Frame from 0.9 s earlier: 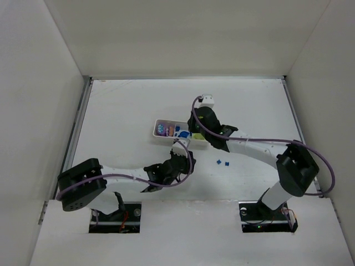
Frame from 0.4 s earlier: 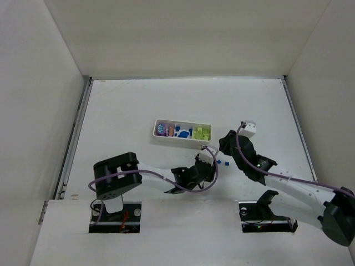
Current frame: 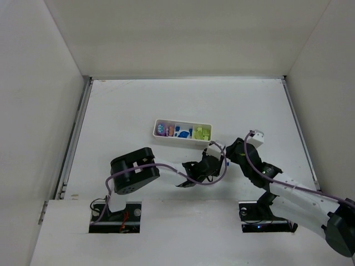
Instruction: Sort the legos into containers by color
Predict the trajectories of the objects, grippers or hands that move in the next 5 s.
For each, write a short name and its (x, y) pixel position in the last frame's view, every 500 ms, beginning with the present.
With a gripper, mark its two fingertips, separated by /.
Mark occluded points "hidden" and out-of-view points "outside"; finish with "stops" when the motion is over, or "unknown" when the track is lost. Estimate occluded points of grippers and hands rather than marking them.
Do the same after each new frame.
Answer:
robot's left gripper: (214, 161)/(221, 164) (215, 158)/(222, 160) (217, 159)/(220, 160) (204, 151)/(208, 152) (187, 137)/(190, 138) (181, 133)/(184, 134) (180, 132)/(188, 133) (160, 126)/(180, 125) (137, 143)/(155, 137) (127, 151)/(145, 143) (125, 156)/(143, 147)
robot's right gripper: (227, 147)/(233, 150) (227, 149)/(234, 152) (228, 150)/(232, 153) (225, 158)/(231, 160) (225, 160)/(231, 162) (223, 162)/(227, 163) (221, 162)/(223, 162) (210, 148)/(212, 148) (182, 130)/(185, 130) (189, 127)/(198, 128) (221, 134)/(233, 138)

